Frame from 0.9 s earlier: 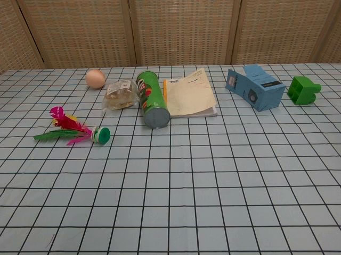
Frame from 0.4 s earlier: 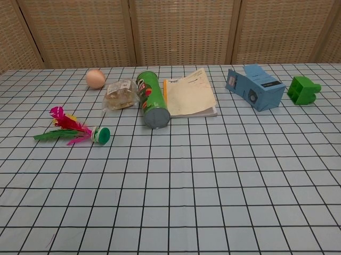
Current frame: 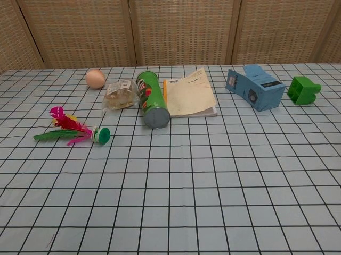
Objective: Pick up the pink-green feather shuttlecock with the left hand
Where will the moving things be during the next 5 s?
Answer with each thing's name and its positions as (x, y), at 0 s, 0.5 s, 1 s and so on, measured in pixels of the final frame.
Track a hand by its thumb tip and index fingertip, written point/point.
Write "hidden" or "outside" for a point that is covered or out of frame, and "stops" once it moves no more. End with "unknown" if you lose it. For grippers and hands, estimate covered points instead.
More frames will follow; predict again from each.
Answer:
pink-green feather shuttlecock: (77, 130) (77, 130) (77, 130) (77, 130) (76, 130) (74, 131) (73, 131) (75, 123) (77, 113) (70, 100) (57, 93)
left robot hand: outside (0, 97)/(9, 79) (32, 103)/(45, 90) (52, 113)/(63, 101) (51, 119)/(60, 111) (48, 125)/(56, 116) (49, 122)/(53, 116) (50, 112)/(54, 106) (51, 98)/(55, 92) (50, 80)/(54, 76) (39, 71)/(43, 67)

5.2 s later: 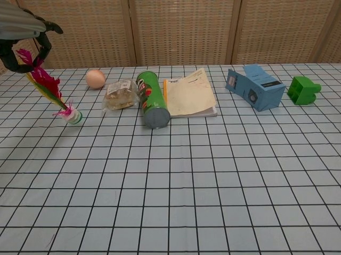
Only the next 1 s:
pink-green feather shuttlecock: (52, 91) (54, 102) (69, 103)
left robot hand: (32, 68)/(36, 65) (34, 79)/(38, 75) (35, 83)/(57, 66)

